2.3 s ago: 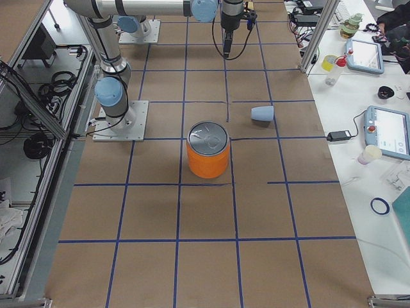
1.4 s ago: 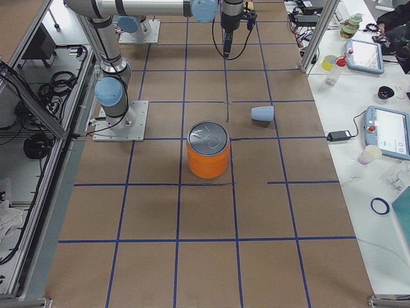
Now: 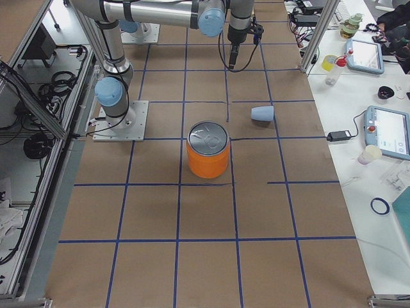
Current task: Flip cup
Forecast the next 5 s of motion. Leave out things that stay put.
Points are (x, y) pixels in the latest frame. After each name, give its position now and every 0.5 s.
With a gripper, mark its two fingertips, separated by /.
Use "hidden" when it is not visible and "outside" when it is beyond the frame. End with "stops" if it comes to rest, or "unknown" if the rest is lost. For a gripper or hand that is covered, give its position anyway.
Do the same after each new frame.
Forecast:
light blue cup: (263, 114) (263, 114) (263, 114) (263, 114) (263, 114) (263, 115) (264, 108) (263, 96) (251, 72) (246, 64) (240, 55)
robot's right gripper: (233, 55)/(231, 68) (246, 78)/(245, 90) (253, 92)/(252, 105) (256, 102)/(255, 114) (259, 108)/(258, 120) (262, 110)/(261, 122) (263, 109)/(263, 120) (261, 91)/(265, 101) (249, 70)/(258, 77) (243, 62)/(255, 63) (235, 56)/(247, 54)

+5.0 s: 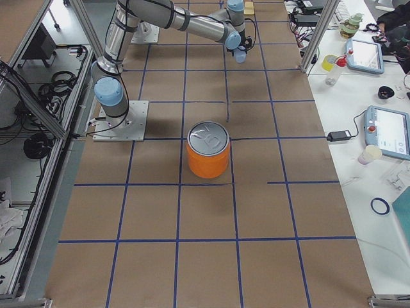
light blue cup: (240, 55) (236, 55) (232, 55) (231, 56) stops
robot's left gripper: outside outside outside outside outside outside outside outside outside (228, 20)/(230, 20) (231, 37)/(233, 35)
robot's right gripper: (234, 56)/(246, 54) (229, 56)/(240, 54) (227, 57)/(239, 54) (225, 58)/(237, 56) (225, 55)/(238, 53) (229, 48)/(243, 48) (234, 50)/(245, 56) (235, 58)/(237, 69) (235, 59)/(233, 72) (229, 53)/(226, 65) (223, 49)/(220, 61)

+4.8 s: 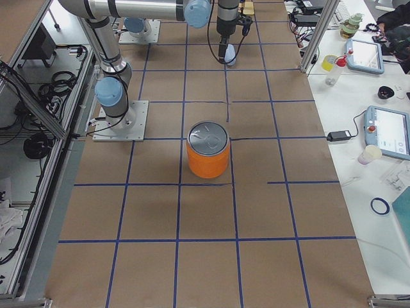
light blue cup: (229, 55) (229, 55) (229, 55) (229, 55) (231, 52) (233, 46) (236, 39) (242, 32) (249, 24) stops
robot's left gripper: (230, 30)/(231, 29) (232, 43)/(235, 40) (230, 49)/(233, 46) (230, 51)/(233, 47) (231, 50)/(232, 49) (234, 46)/(234, 45) (239, 37)/(239, 37) (243, 28)/(243, 29) (250, 24)/(250, 25) stops

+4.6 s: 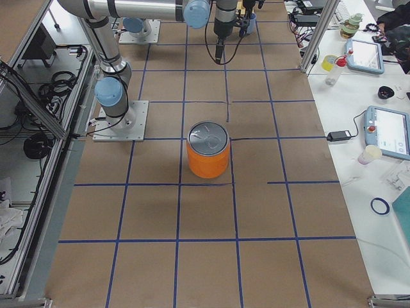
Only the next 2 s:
robot's left gripper: (249, 25)/(249, 25) (248, 23)/(247, 26) (244, 11)/(241, 18) outside/(231, 3) outside

